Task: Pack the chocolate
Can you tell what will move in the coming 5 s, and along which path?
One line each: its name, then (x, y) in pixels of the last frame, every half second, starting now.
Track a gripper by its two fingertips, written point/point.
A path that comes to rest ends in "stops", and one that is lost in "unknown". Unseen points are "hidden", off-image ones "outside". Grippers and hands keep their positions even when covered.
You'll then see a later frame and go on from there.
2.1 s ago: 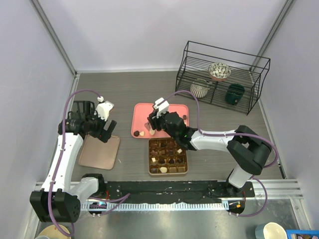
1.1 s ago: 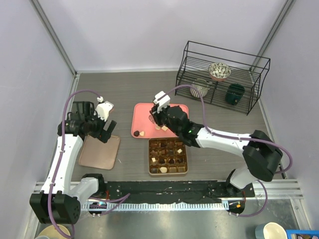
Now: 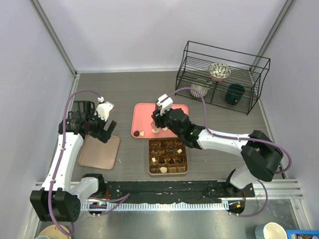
metal tongs: (157, 116) (157, 119) (159, 116) (161, 111) (161, 110) (160, 110) (161, 111) (162, 113) (164, 114) (166, 114) (167, 114)
robot's right gripper: (152, 116)/(158, 111) (152, 118)/(158, 114) (156, 119)/(159, 117) (156, 111)/(158, 109) (158, 107)/(160, 106) (156, 109)/(160, 106) (157, 111)/(164, 108) (159, 114)/(167, 110) (162, 117)/(170, 113) (165, 118)/(171, 115) (166, 119)/(170, 116)

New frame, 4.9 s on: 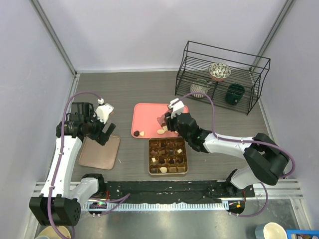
metal tongs: (166, 115) (168, 110) (169, 105) (164, 103) (163, 100) (160, 117) (159, 126) stops
robot's left gripper: (93, 128)/(108, 139) (93, 128)/(108, 139) (94, 128)/(109, 138) (95, 128)/(109, 138) (96, 128)/(111, 139) (114, 113)/(125, 124) (134, 108)/(142, 120) (138, 105)/(135, 122) (147, 110)/(138, 124) (159, 111)/(149, 123) (157, 117)/(151, 123)
robot's right gripper: (165, 119)/(170, 116) (167, 119)/(171, 117) (169, 114)/(172, 113) (167, 105)/(167, 105) (164, 102)/(164, 102) (162, 100)/(162, 100) (168, 106)/(168, 106) (181, 112)/(182, 112) (186, 113)/(187, 113) (188, 118)/(188, 118) (190, 118)/(190, 118)

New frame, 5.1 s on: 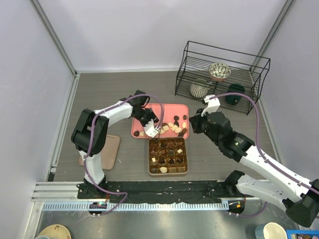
metal tongs: (158, 124) (159, 121) (160, 92) (146, 104) (146, 114) (146, 121) (147, 119) (148, 119) (152, 113) (158, 108) (159, 107)
robot's left gripper: (156, 118)/(152, 122) (154, 120)/(153, 120) (153, 98)/(153, 98) (154, 117)/(154, 118) (150, 132)/(150, 132) (150, 133)/(150, 133) (150, 132)/(150, 132) (152, 132)/(152, 133) (153, 130)/(151, 135) (151, 135)/(148, 141) (148, 142)/(148, 142)
robot's right gripper: (190, 118)/(191, 118) (191, 120)/(191, 119) (186, 111)/(191, 110) (177, 125)/(188, 114) (163, 111)/(170, 100) (159, 111)/(162, 104) (152, 116)/(155, 110) (146, 115)/(148, 112) (148, 110)/(148, 110) (153, 105)/(153, 105) (155, 104)/(156, 104)

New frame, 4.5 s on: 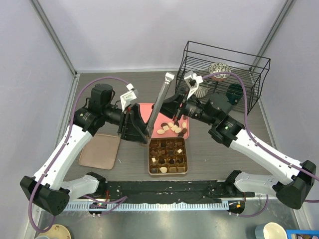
metal tongs: (158, 108) (159, 107) (160, 107) (160, 107) (160, 109) (161, 110) (168, 108) (170, 110) (174, 102) (177, 101) (177, 104)
robot's left gripper: (151, 136)/(148, 141) (148, 142)/(148, 142) (147, 143)/(147, 143) (147, 144)/(147, 144) (145, 146)/(145, 146) (144, 147)/(144, 148) (128, 127)/(134, 144) (113, 124)/(125, 136) (112, 121)/(124, 131) stops
robot's right gripper: (153, 105)/(153, 105) (155, 104)/(156, 104) (161, 119)/(169, 105) (154, 119)/(159, 104) (151, 115)/(154, 105) (152, 115)/(153, 111) (161, 110)/(164, 106) (165, 108)/(169, 105) (172, 97)/(177, 95) (174, 100)/(181, 97) (173, 101)/(180, 99)

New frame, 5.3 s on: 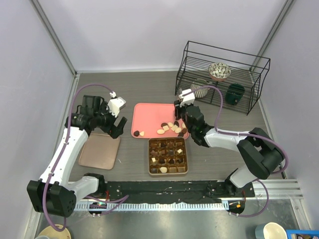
metal tongs: (178, 107) (179, 108) (175, 115) (175, 136) (175, 149) (175, 148) (164, 133) (153, 125) (143, 117) stops
round dark chocolate: (176, 118) (177, 118) hidden hidden (173, 169) stops
robot's left gripper: (110, 121)/(123, 132) (111, 121)/(123, 132) (111, 122)/(123, 133) (110, 123)/(122, 134) (110, 123)/(122, 134) (109, 124)/(122, 135) (109, 124)/(122, 135) (106, 123)/(120, 133) (102, 123)/(116, 132) stops
robot's right gripper: (175, 103)/(181, 101) (177, 104)/(182, 102) (172, 108)/(176, 105) (169, 142)/(173, 138) (169, 150)/(173, 146) (169, 151)/(174, 145) (158, 126)/(163, 121) (140, 113)/(145, 109) (136, 114)/(142, 109) (138, 116)/(144, 111) (139, 115)/(145, 111)

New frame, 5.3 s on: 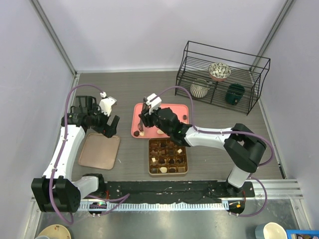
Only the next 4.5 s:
metal tongs: (143, 115) (142, 115) (142, 117) (144, 119) (152, 118) (166, 113) (178, 128) (188, 147) (192, 141) (200, 138)
small white chocolate: (142, 133) (142, 133) (142, 133) (142, 133) hidden hidden hidden (182, 169) stops
robot's left gripper: (102, 123)/(116, 132) (102, 123)/(116, 132) (100, 123)/(114, 132) (99, 123)/(113, 132) (99, 123)/(113, 132) (99, 123)/(113, 132) (100, 125)/(114, 133) (100, 125)/(114, 134) (100, 125)/(114, 134) (100, 134)/(112, 143)
robot's right gripper: (140, 115)/(146, 110) (139, 116)/(145, 111) (139, 118)/(146, 114) (140, 118)/(147, 114) (149, 116)/(153, 114) (160, 109)/(163, 106) (179, 134)/(183, 131) (182, 149)/(188, 144) (191, 141)/(194, 139) (199, 135)/(205, 134)

